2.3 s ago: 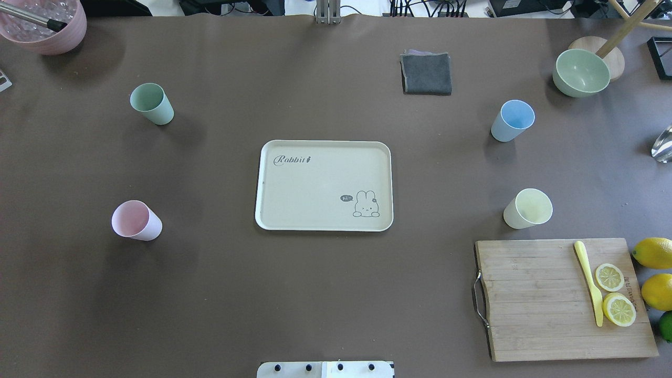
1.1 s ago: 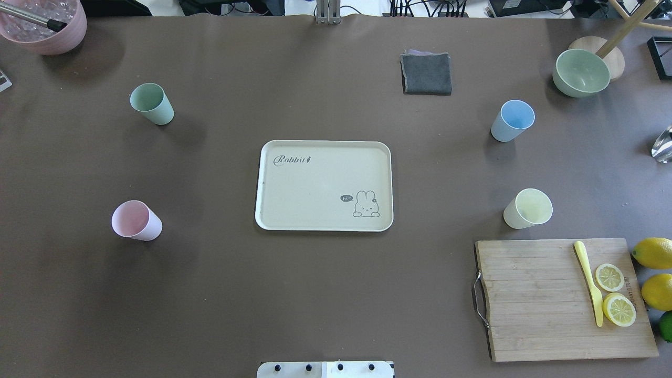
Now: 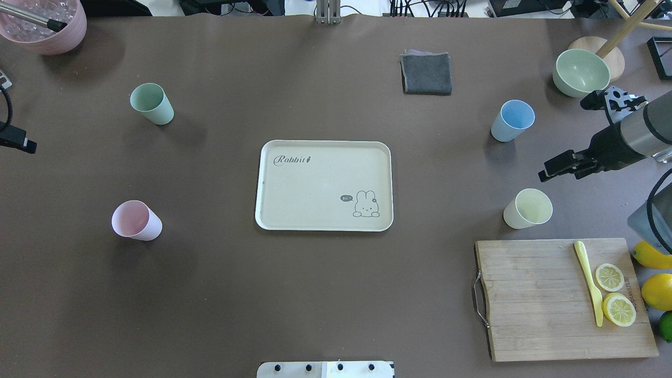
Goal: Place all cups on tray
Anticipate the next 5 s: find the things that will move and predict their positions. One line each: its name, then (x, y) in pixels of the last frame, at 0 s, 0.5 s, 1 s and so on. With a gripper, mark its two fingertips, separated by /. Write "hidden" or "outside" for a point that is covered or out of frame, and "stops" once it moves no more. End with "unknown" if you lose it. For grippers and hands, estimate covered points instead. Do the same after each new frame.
pale yellow cup: (528, 208) (528, 208) (527, 208) (471, 197) (416, 187) (382, 193) (369, 202) stops
pink cup: (136, 220) (136, 220) (136, 220) (136, 220) (136, 220) (156, 216) (213, 189) (266, 176) (286, 186) stops
robot's left gripper: outside/(30, 148) (7, 154)/(48, 153) (25, 164)/(65, 162) (69, 192)/(104, 192) (95, 215)/(126, 217) (129, 221)/(140, 222) (195, 192)/(196, 192) (249, 178)/(250, 178) (270, 188)/(272, 188) (228, 160)/(263, 156) (146, 109)/(188, 112)
robot's right gripper: (541, 177)/(574, 174) (532, 197)/(564, 193) (530, 204)/(546, 202) (496, 184)/(497, 184) (432, 181)/(433, 181) (394, 194)/(395, 194) (378, 190)/(392, 191) (405, 153)/(443, 156) (476, 127)/(513, 127) (515, 118)/(552, 116) (527, 123)/(553, 122)

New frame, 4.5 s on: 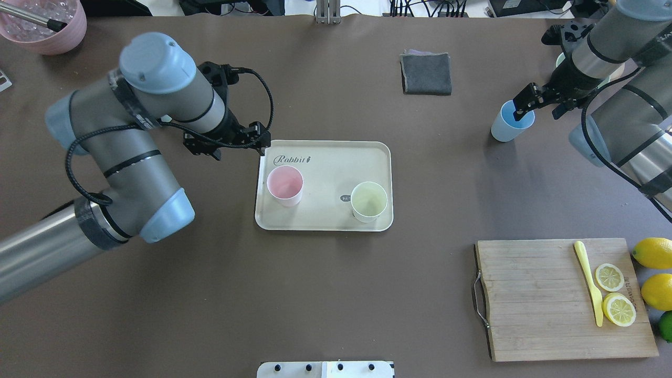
blue cup: (512, 121) (512, 121) (509, 121) (488, 115) (435, 116) (388, 132) (365, 150) (370, 159) stops
mint green cup: hidden hidden (152, 104) (152, 104) (152, 104) (152, 104) (152, 104) (161, 104) (211, 103) (269, 130) (284, 145)
robot's left gripper: (223, 156)/(260, 153) (143, 107)/(185, 111) (125, 100)/(167, 106) (82, 97)/(124, 107) (84, 97)/(125, 106) (100, 91)/(137, 98) (114, 96)/(140, 100) (145, 105)/(147, 105) (191, 100)/(192, 100) (252, 132)/(254, 132) (272, 152)/(274, 152)
robot's right gripper: (516, 118)/(553, 116) (528, 123)/(553, 122) (529, 121)/(538, 120) (510, 110)/(511, 110) (452, 111)/(453, 111) (400, 131)/(401, 131) (382, 150)/(383, 150) (376, 149)/(391, 151) (386, 130)/(428, 134) (433, 121)/(474, 122) (492, 124)/(534, 122)

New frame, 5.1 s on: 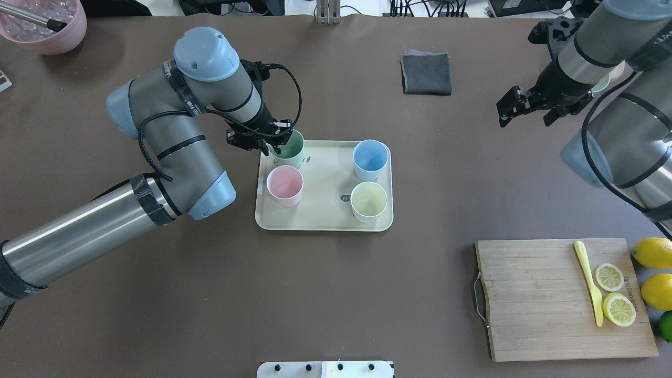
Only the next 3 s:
robot's left gripper: (268, 151)/(275, 150) (193, 125)/(230, 124) (61, 112)/(102, 120) outside outside outside outside
robot's right gripper: (502, 125)/(543, 123) (544, 131)/(585, 127) (583, 140)/(625, 134) (613, 148)/(654, 142) (641, 156)/outside (653, 159)/outside (661, 156)/outside

